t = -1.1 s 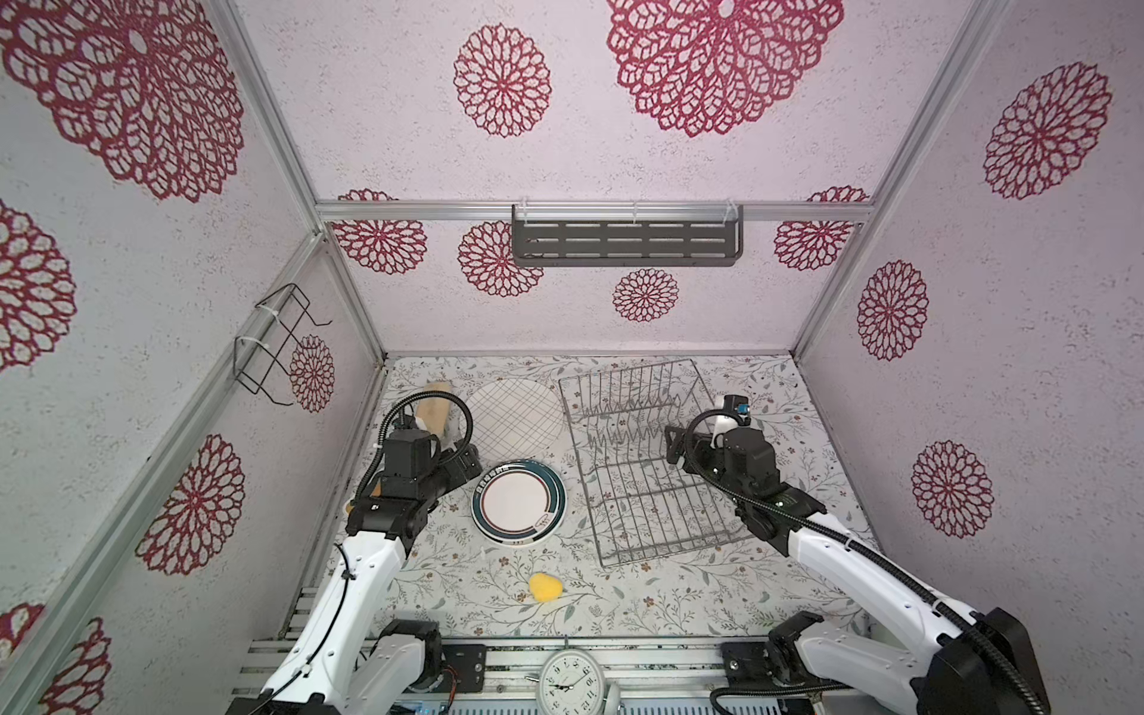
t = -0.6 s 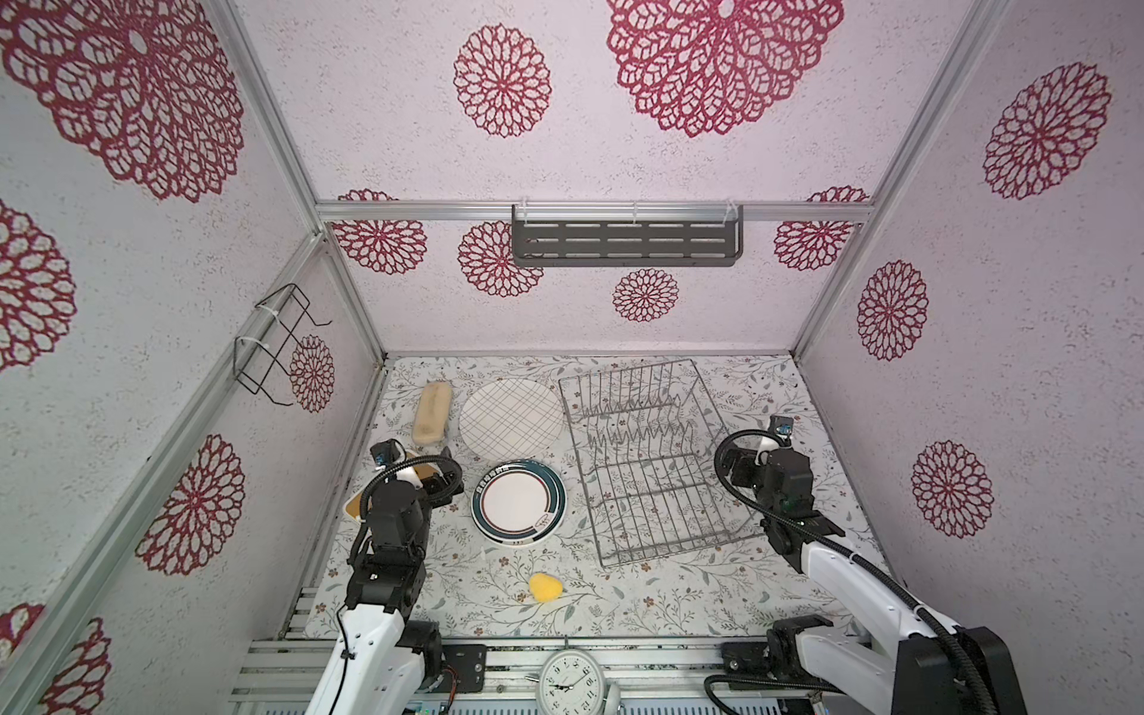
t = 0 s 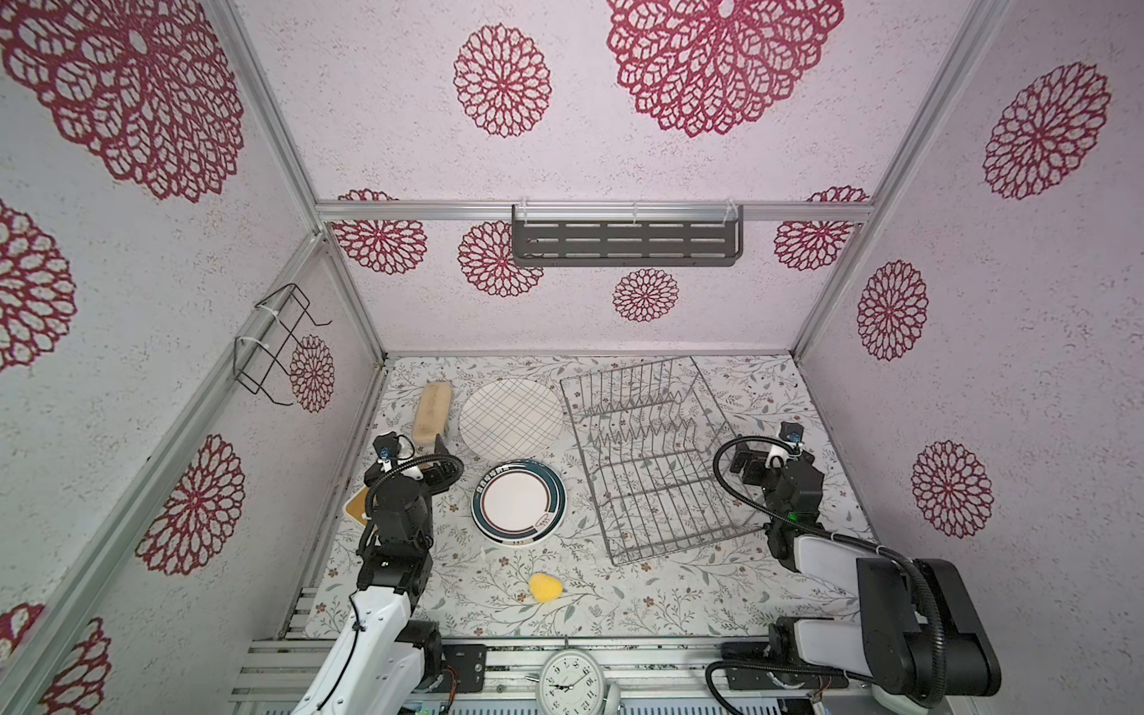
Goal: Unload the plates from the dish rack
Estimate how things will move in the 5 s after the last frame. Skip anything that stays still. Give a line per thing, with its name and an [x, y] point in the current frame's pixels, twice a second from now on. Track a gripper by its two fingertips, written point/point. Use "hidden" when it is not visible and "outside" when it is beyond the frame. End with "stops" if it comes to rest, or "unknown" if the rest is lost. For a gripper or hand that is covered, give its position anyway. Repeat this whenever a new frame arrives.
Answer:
grey wire dish rack: [654, 458] [654, 456] [652, 458] [652, 458] [652, 458] [652, 458] [655, 458] [660, 457] [667, 456] [672, 459] [677, 459]
robot's right gripper: [739, 438]/[785, 443] [737, 432]/[783, 435] [729, 439]/[776, 435] [716, 442]/[760, 432] [701, 446]/[740, 439] [691, 444]/[729, 440] [685, 453]/[723, 454] [680, 462]/[719, 462] [697, 468]/[737, 467] [719, 464]/[764, 462] [725, 444]/[772, 442]

